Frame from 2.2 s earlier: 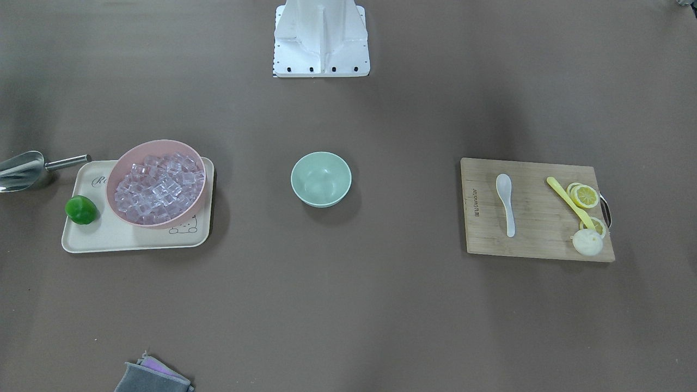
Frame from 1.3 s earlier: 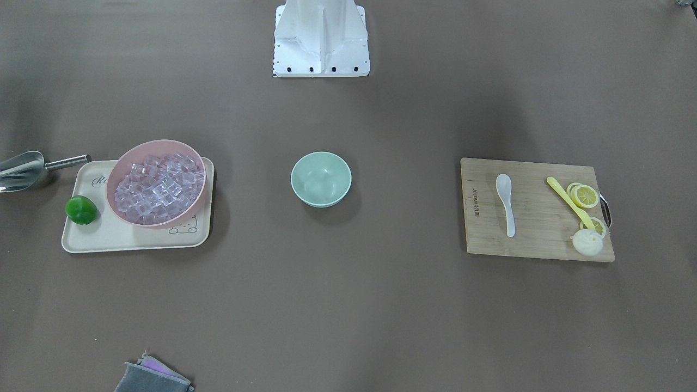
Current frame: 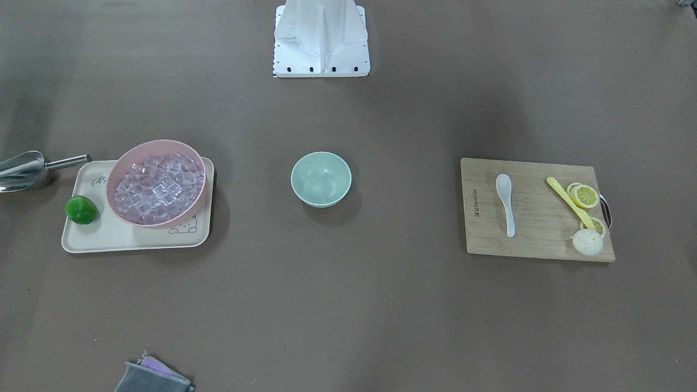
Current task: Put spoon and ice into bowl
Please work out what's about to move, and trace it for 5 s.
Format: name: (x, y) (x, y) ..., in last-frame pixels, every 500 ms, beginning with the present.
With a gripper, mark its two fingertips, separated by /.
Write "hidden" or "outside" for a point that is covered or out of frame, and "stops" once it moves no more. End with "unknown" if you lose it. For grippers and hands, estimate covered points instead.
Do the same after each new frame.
clear ice cube: (169, 187) (169, 187) (169, 187) (169, 187) (169, 187) (169, 187) (169, 187) (168, 187) (177, 184) (233, 172) (284, 163)
robot's left gripper: outside outside outside outside outside outside outside outside outside outside/(679, 152) (619, 186)/(580, 182)
robot's right gripper: outside outside (30, 167)/outside (125, 164)/(84, 174) (169, 175)/(133, 178) (176, 190)/(147, 189) (172, 193)/(153, 192) (171, 190)/(158, 190) (169, 189)/(159, 189) (214, 169)/(203, 169) (297, 163)/(286, 163)

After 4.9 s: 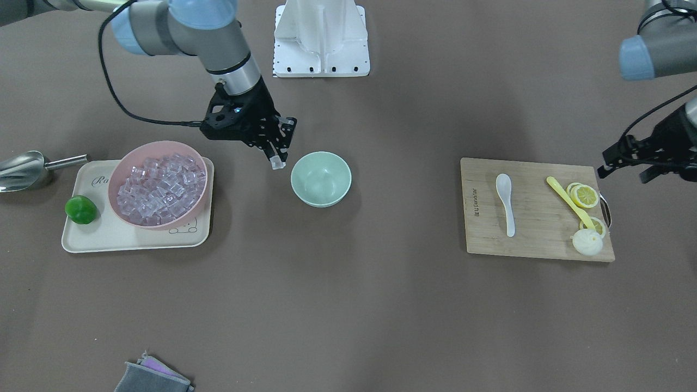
white spoon: (505, 201) (505, 201) (505, 202) (503, 202) (502, 202) (447, 191) (379, 177) (332, 170) (330, 177) (328, 184) (327, 187)
clear ice cube: (277, 162) (308, 165) (321, 172) (323, 181) (324, 190) stops
robot's left gripper: (642, 180)/(602, 175) (571, 202)/(532, 198) (547, 206)/(510, 202) (523, 204)/(494, 201) (505, 205)/(496, 204) (462, 206)/(453, 205) (365, 178)/(355, 177) (337, 175)/(321, 172) (399, 206)/(360, 200) (512, 229)/(473, 222) (694, 225)/(647, 210)
robot's right gripper: (282, 161)/(271, 161) (324, 170)/(313, 170) (329, 172)/(313, 171) (321, 172)/(282, 170) (310, 170)/(272, 168) (271, 156)/(232, 155) (187, 161)/(145, 161) (130, 168)/(84, 169) (114, 171)/(68, 171) (39, 178)/outside outside

